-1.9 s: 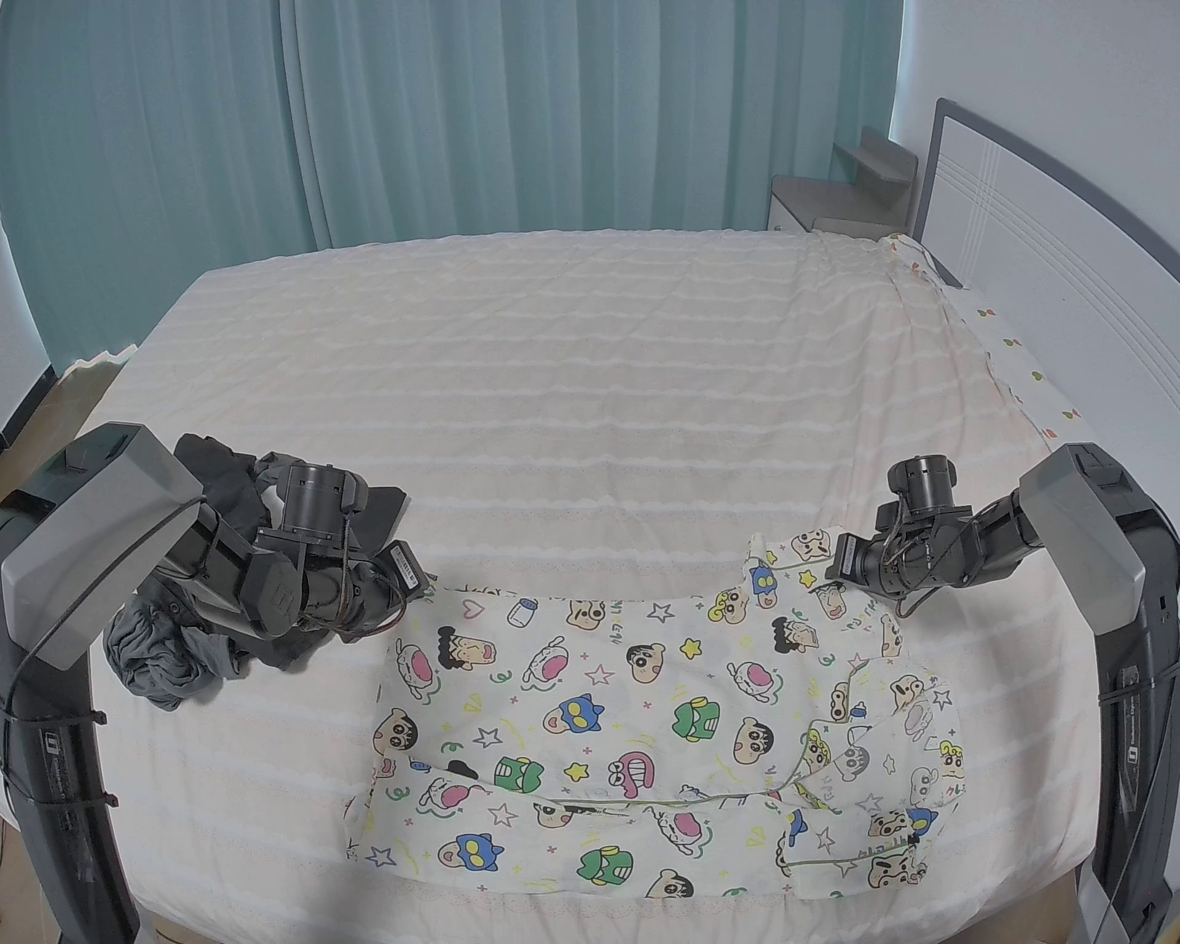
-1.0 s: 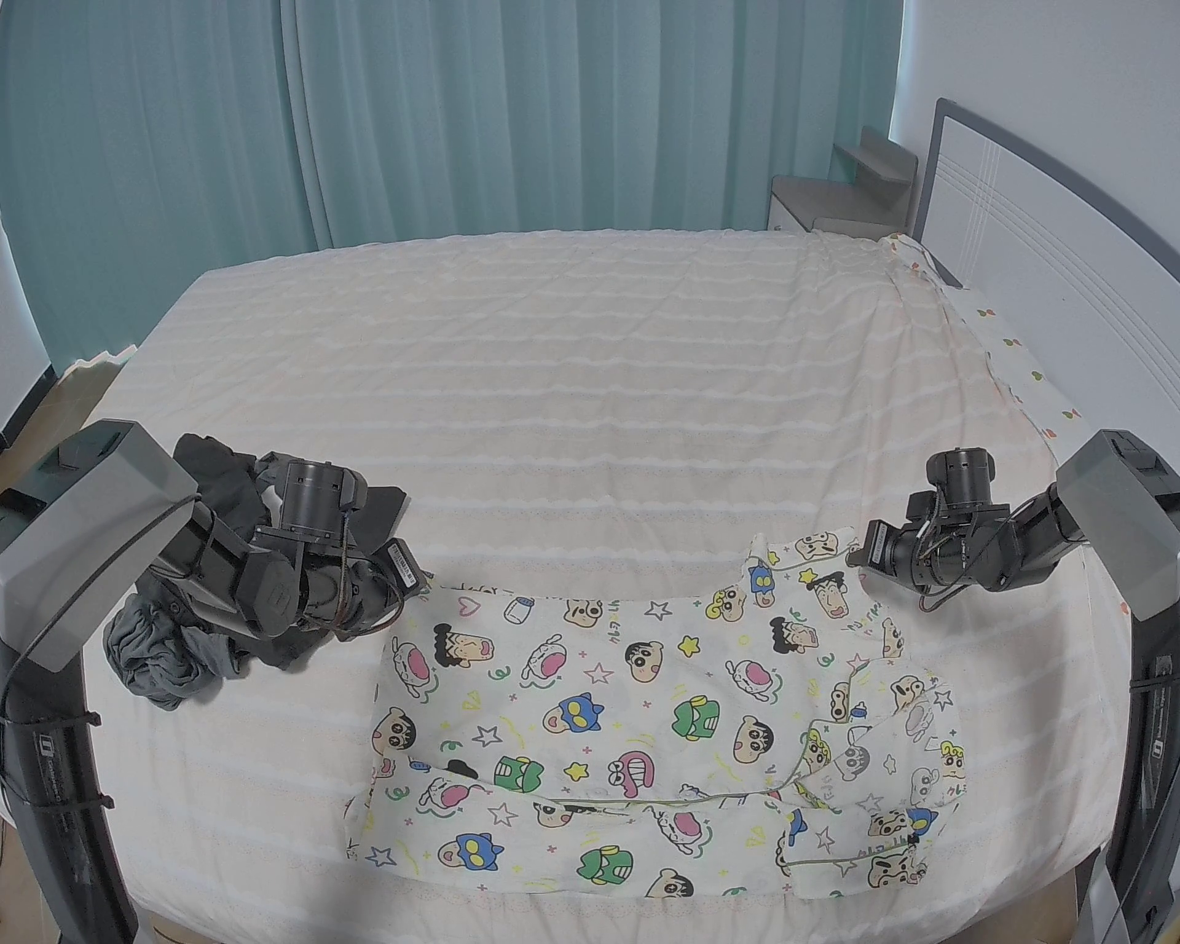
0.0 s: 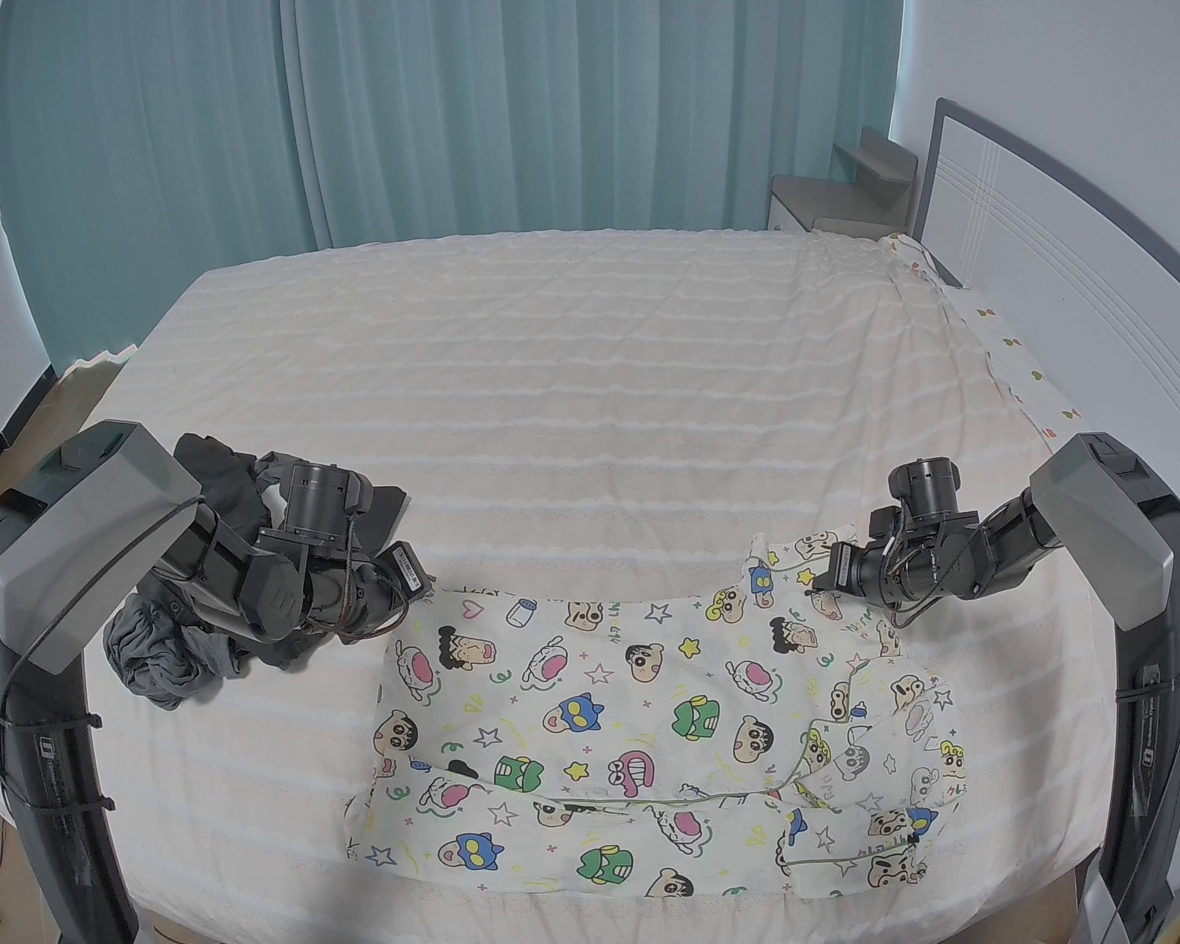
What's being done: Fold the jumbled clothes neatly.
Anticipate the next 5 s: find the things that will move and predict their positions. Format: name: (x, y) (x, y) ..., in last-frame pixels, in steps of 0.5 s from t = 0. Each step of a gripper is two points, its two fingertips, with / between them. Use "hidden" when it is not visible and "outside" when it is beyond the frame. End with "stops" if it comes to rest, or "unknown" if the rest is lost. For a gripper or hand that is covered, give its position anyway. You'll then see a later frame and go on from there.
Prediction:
white cartoon-print pajama shirt: (660, 734) (660, 732) (658, 732) (656, 750) (655, 748) (654, 746) (653, 744) (653, 747) (656, 766) (658, 785) (660, 797)
robot's left gripper: (413, 591)/(416, 589) (407, 589)/(410, 586) (399, 593)/(402, 591) (386, 622)/(389, 621) (380, 664)/(384, 664) (385, 608)/(389, 608) (389, 568)/(393, 568) (397, 599)/(401, 599) (397, 657)/(401, 658) (386, 729)/(390, 731) (391, 759)/(394, 761)
robot's right gripper: (814, 575)/(819, 577) (838, 552)/(840, 554) (856, 550)/(858, 551) (875, 605)/(877, 605) (884, 666)/(886, 666) (895, 643)/(896, 643) (898, 589)/(899, 589) (898, 593)/(900, 594) (902, 648)/(903, 648) (907, 717)/(909, 716) (901, 757)/(903, 756)

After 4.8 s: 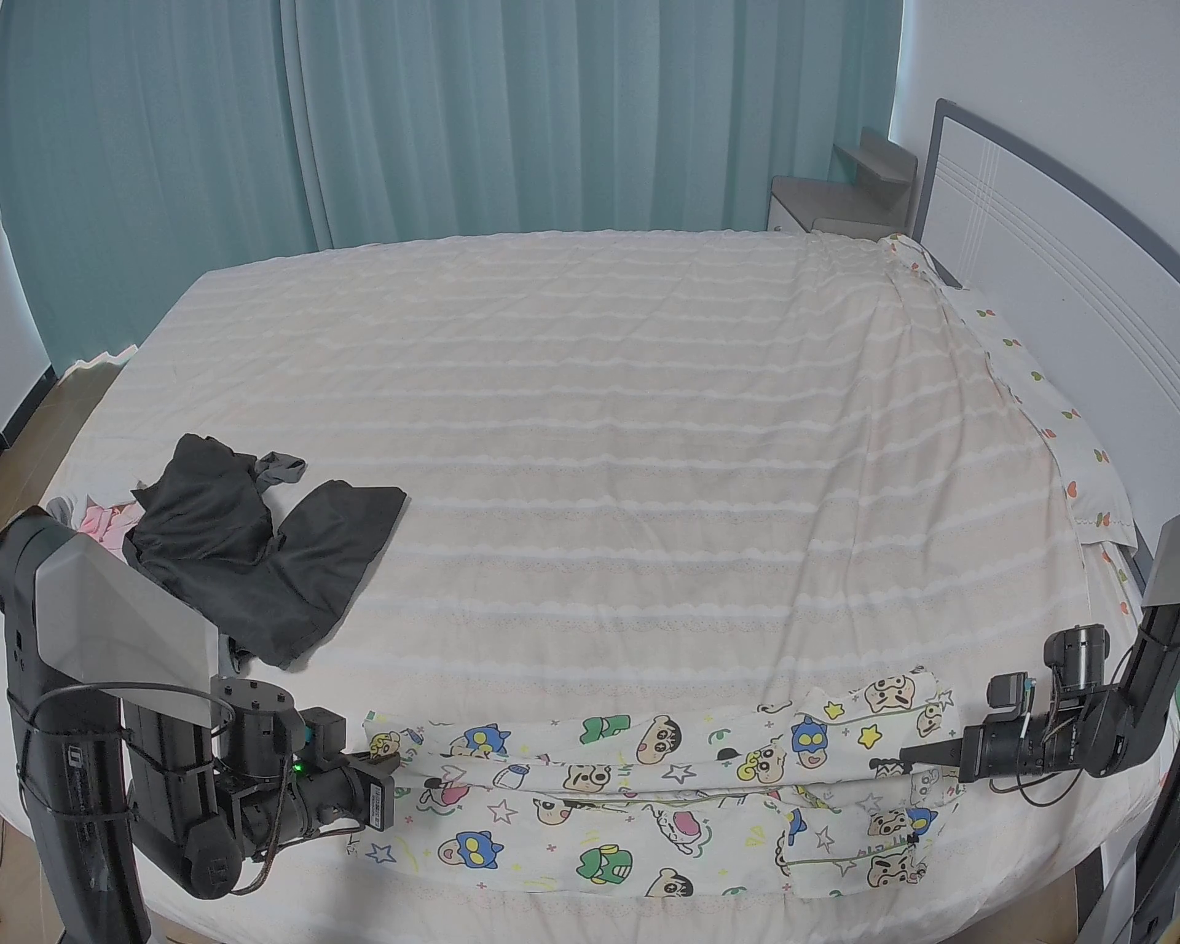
robot's left gripper: (389, 754)/(393, 755) (392, 764)/(396, 766) (368, 760)/(427, 771) (327, 724)/(395, 702) (327, 737)/(364, 675) (327, 751)/(357, 686) stops
robot's right gripper: (903, 745)/(904, 745) (899, 775)/(900, 775) (881, 796)/(916, 787) (930, 741)/(972, 734) (884, 683)/(918, 690) (797, 710)/(839, 721) (802, 698)/(836, 720) (827, 647)/(854, 673) (815, 623)/(871, 646) (787, 669)/(858, 658) (772, 706)/(844, 691)

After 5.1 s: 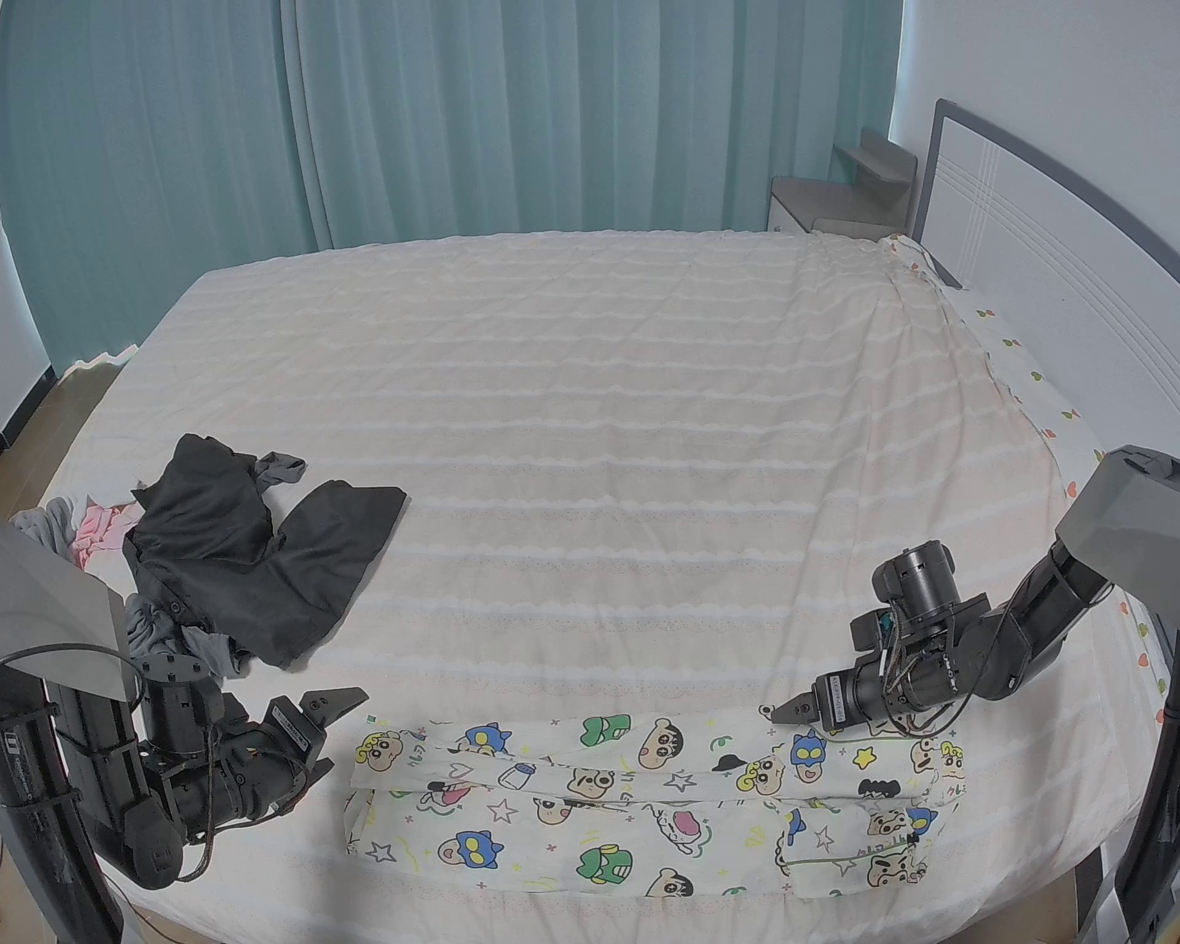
robot's left gripper: (328, 759)/(360, 695) (329, 761)/(360, 697) (329, 762)/(360, 698) (329, 762)/(360, 698) (329, 762)/(360, 698) (328, 759)/(360, 695) (339, 762)/(373, 697) (358, 761)/(405, 702) (386, 719)/(392, 713) (381, 705)/(384, 703) (379, 685)/(383, 683)
robot's right gripper: (772, 707)/(844, 692) (809, 704)/(812, 703) (795, 693)/(799, 692) (756, 681)/(808, 669) (777, 675)/(849, 682) (845, 679)/(903, 709) (888, 643)/(917, 694) (903, 657)/(922, 709) stops

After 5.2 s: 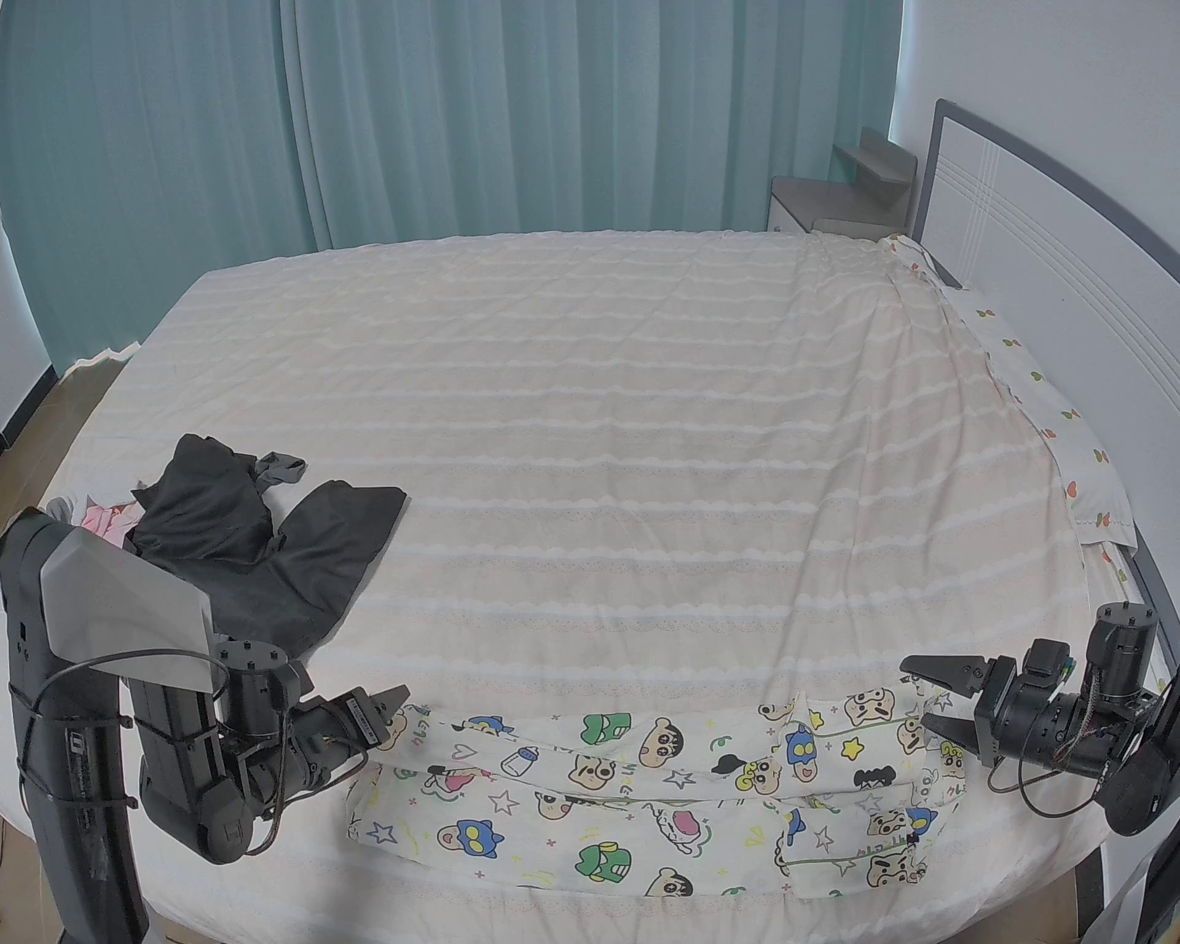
robot's left gripper: (362, 705)/(400, 687) (326, 719)/(386, 689) (340, 683)/(402, 656) (390, 710)/(455, 686) (382, 755)/(448, 732) (320, 688)/(389, 674) (302, 725)/(375, 716) (303, 783)/(377, 790) (349, 761)/(421, 773) (370, 764)/(442, 770) (414, 781)/(426, 782)

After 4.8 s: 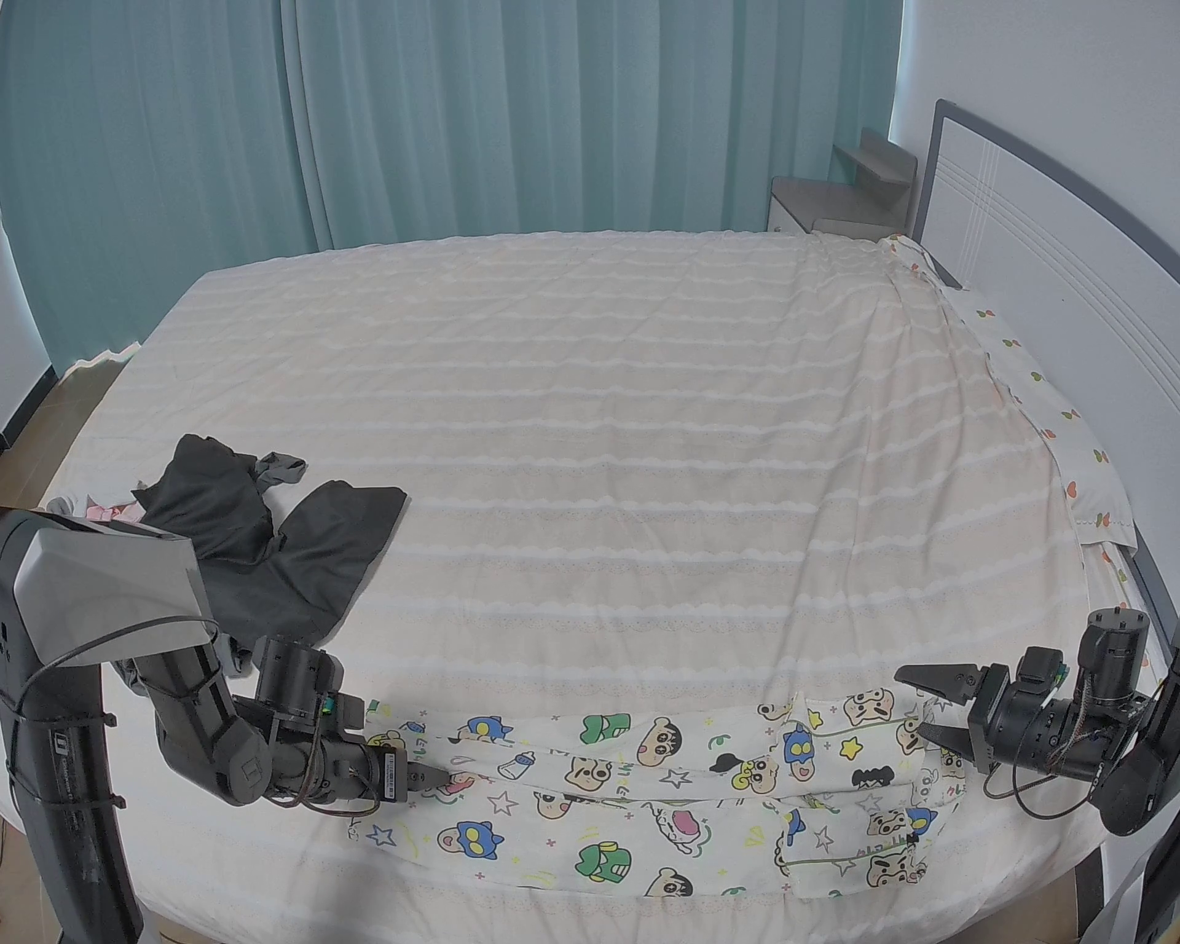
white cartoon-print pajama shirt: (656, 797) (652, 797) (628, 798) (577, 797) (487, 789) (437, 780) (447, 775) (490, 777) (528, 782) (548, 784) (552, 788)
robot's left gripper: (385, 770)/(446, 775) (414, 787)/(419, 787) (368, 777)/(373, 777) (309, 757)/(313, 756) (203, 725)/(205, 723) (134, 702)/(136, 699) (195, 676)/(197, 673) (357, 680)/(363, 679) (570, 707)/(578, 706) (596, 732)/(617, 726) (555, 732)/(656, 702)

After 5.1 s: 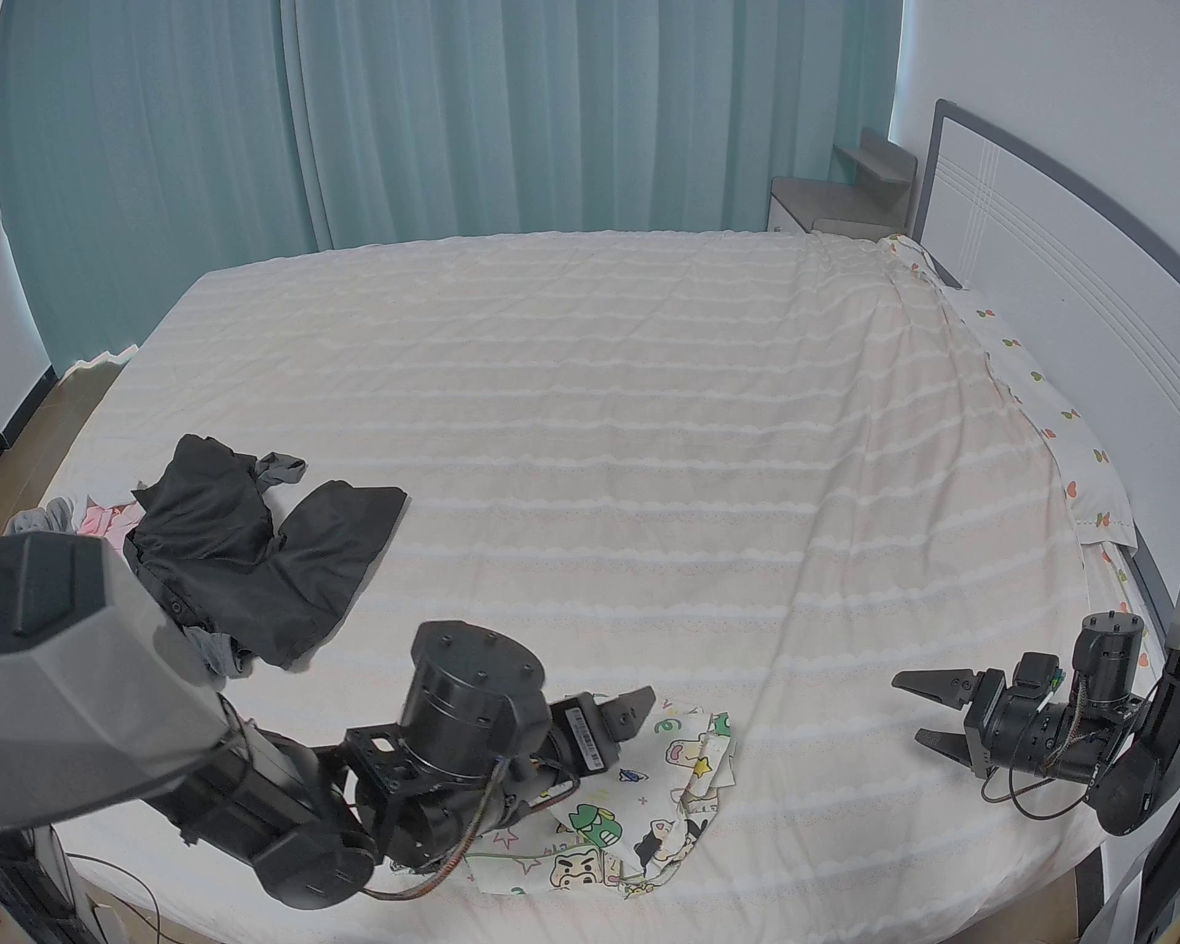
white cartoon-print pajama shirt: (553, 789) (553, 789) (554, 765) (555, 742) stops
robot's left gripper: (543, 722)/(643, 689) (374, 737)/(434, 683) (327, 762)/(368, 699) (325, 770)/(365, 708) (328, 773)/(369, 712) stops
robot's right gripper: (898, 672)/(919, 725) (887, 677)/(912, 727) (752, 740)/(809, 757) (663, 751)/(736, 754) (593, 779)/(674, 774) (568, 811)/(649, 804) (569, 791)/(649, 788) (606, 788)/(613, 787) (650, 790)/(653, 790) (686, 793)/(689, 793) (710, 801)/(712, 800)

